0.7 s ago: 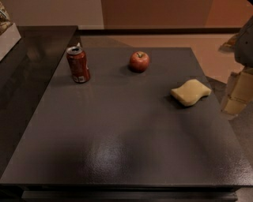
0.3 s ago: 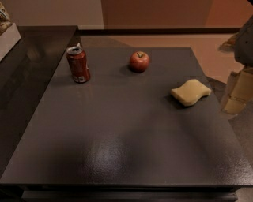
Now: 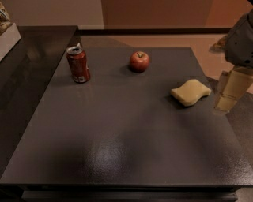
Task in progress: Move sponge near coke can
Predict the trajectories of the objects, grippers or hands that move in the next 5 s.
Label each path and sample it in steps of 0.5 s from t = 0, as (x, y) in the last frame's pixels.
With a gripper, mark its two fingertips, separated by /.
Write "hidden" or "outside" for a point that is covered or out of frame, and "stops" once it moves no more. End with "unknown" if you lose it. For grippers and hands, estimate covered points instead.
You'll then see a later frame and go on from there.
yellow sponge: (191, 92) (191, 92) (191, 92) (191, 92) (191, 92) (190, 92) (190, 92) (189, 92) (181, 89) (167, 87) (144, 92)
robot gripper: (219, 114)/(210, 50) (205, 106)/(194, 51) (200, 103)/(187, 53) (198, 102)/(185, 57) (200, 105)/(185, 61) (201, 106)/(186, 66) (198, 105)/(186, 73) (195, 103)/(185, 80) (186, 100)/(178, 81) (172, 99)/(164, 79) (149, 103)/(142, 83)

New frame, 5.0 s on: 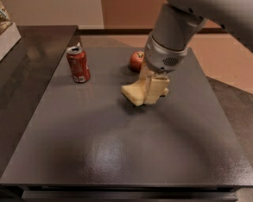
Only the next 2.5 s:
yellow sponge: (144, 92) (125, 93) (109, 93) (100, 91) (97, 89) (96, 88)
robot gripper: (149, 103)/(142, 83) (130, 105)/(125, 84) (113, 104)/(110, 83) (103, 102)/(101, 82) (99, 99)/(98, 80) (99, 98)/(97, 79)

